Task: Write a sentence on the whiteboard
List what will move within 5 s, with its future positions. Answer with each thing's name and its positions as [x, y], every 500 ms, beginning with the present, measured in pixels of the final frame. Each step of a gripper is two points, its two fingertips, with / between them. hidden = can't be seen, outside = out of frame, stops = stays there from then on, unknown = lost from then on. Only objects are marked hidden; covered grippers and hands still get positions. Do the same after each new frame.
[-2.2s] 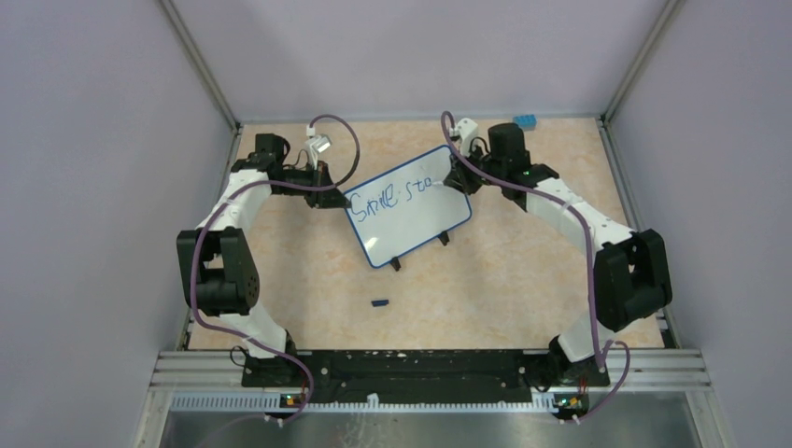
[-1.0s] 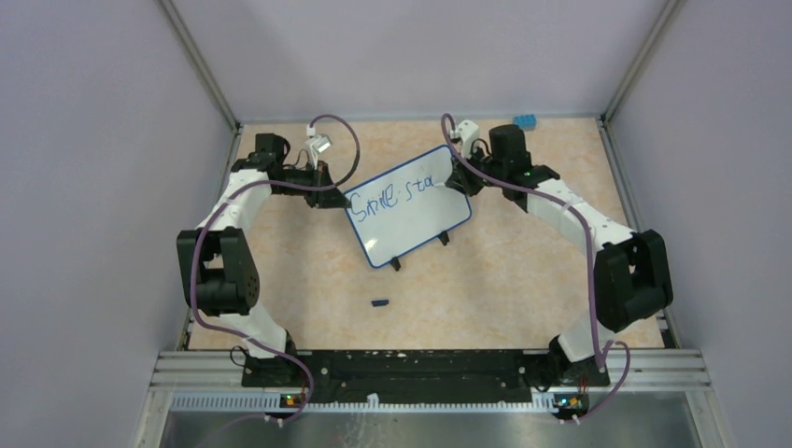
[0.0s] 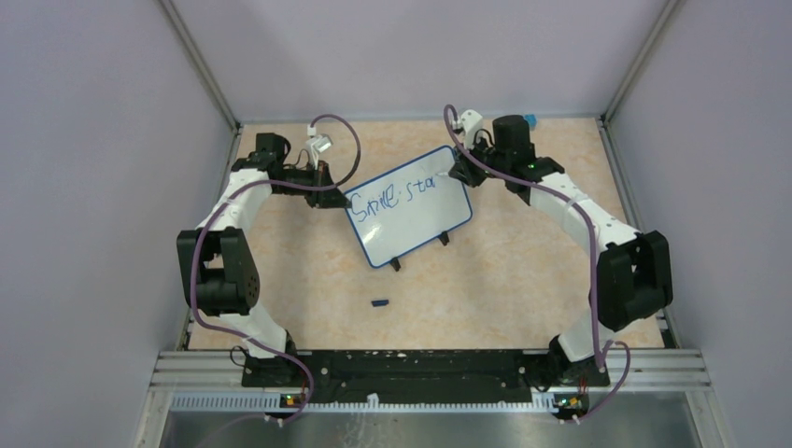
white marker pen: [450, 174] [450, 174] [452, 177] [457, 169] [457, 176] [457, 183] [453, 191] [440, 204] [410, 227] [392, 230] [395, 229]
robot's right gripper: [452, 171]/[453, 170] [452, 171]/[453, 170] [452, 174]/[454, 173] [457, 166]/[459, 164] [457, 166]/[459, 165] [459, 182]/[460, 180] [451, 188]/[453, 187] [441, 200]/[442, 198] [409, 225]/[410, 223] [389, 228]/[390, 226] [397, 228]/[398, 226]

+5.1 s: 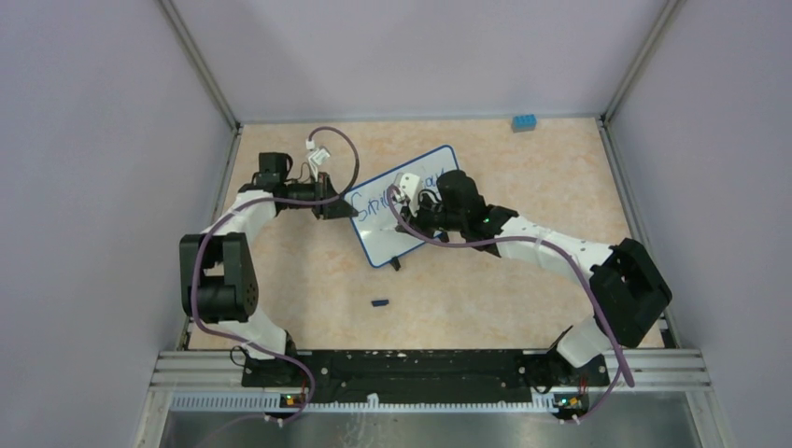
white marker pen: [396, 229] [395, 229] [392, 224] [392, 228] [393, 231] [397, 245] [397, 243] [397, 236] [400, 237] [401, 242] [400, 244]
robot's right gripper: [397, 226]/[397, 224] [395, 227]/[395, 225] [394, 221]/[394, 219] [392, 227]/[392, 225] [392, 227]/[393, 225] [397, 247]/[397, 245] [397, 244]/[397, 242] [396, 234]/[397, 232] [403, 236]/[403, 234] [398, 243]/[399, 241] [397, 246]/[398, 244]

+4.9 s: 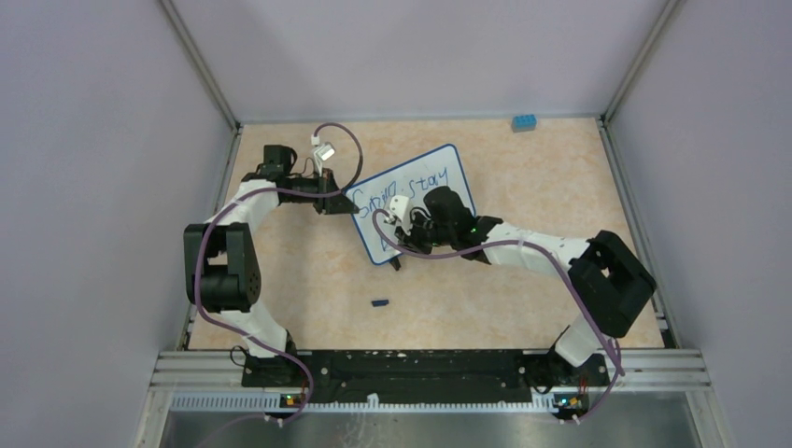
white marker pen: [400, 244] [401, 245] [403, 240] [403, 236] [404, 237] [406, 239] [407, 241] [409, 239] [410, 233] stops
robot's right gripper: [397, 245]/[398, 243] [401, 243]/[402, 241] [401, 236]/[402, 234] [402, 232]/[403, 230] [405, 230]/[405, 229] [406, 233]/[406, 231] [408, 240]/[409, 238] [408, 231]/[409, 230] [409, 230]/[410, 228] [411, 228]/[412, 226] [416, 225]/[417, 223]

